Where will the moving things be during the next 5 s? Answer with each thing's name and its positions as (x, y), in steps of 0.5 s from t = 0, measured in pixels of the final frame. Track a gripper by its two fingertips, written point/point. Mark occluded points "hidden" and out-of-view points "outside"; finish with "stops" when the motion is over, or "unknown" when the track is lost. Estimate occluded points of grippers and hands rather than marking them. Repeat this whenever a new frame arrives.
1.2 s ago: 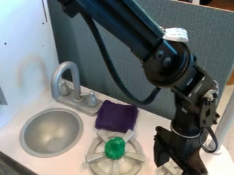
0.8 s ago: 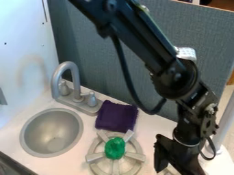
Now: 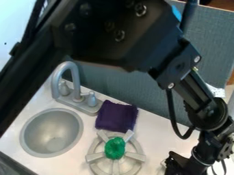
black robot gripper: outside outside outside (108, 170)/(113, 172) (94, 170)/(100, 172) (77, 170)/(82, 172) (66, 169)/(72, 172) (65, 167)/(70, 170) (66, 165)/(78, 170) (67, 163)/(87, 171) (68, 161)/(93, 171)

